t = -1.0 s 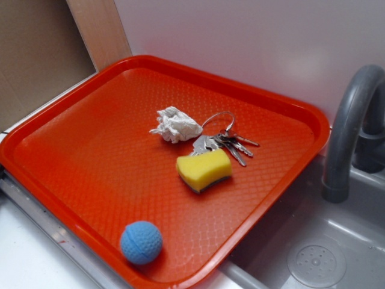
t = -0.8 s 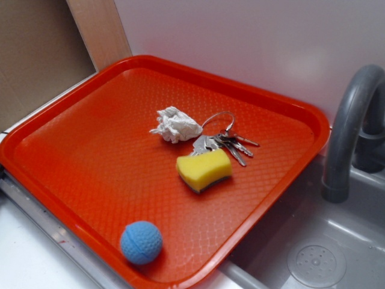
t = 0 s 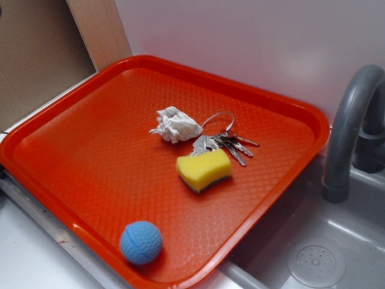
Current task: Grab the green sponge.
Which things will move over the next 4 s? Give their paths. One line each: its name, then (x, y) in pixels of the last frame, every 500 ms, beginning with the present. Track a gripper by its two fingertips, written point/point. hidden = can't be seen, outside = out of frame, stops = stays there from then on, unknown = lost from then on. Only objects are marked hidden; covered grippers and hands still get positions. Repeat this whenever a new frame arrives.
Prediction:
yellow sponge with dark green pad: (204, 170) (204, 170) (204, 170) (206, 172) (203, 170) (194, 161) (184, 152) (157, 125) (59, 28)
robot's right gripper: outside (78, 16)/(88, 41) (153, 78)/(166, 106) (194, 129)/(203, 163) (218, 157)/(213, 185) (216, 158)/(213, 181) (216, 164)/(215, 179) (163, 107)/(165, 114) (55, 11)/(60, 16)

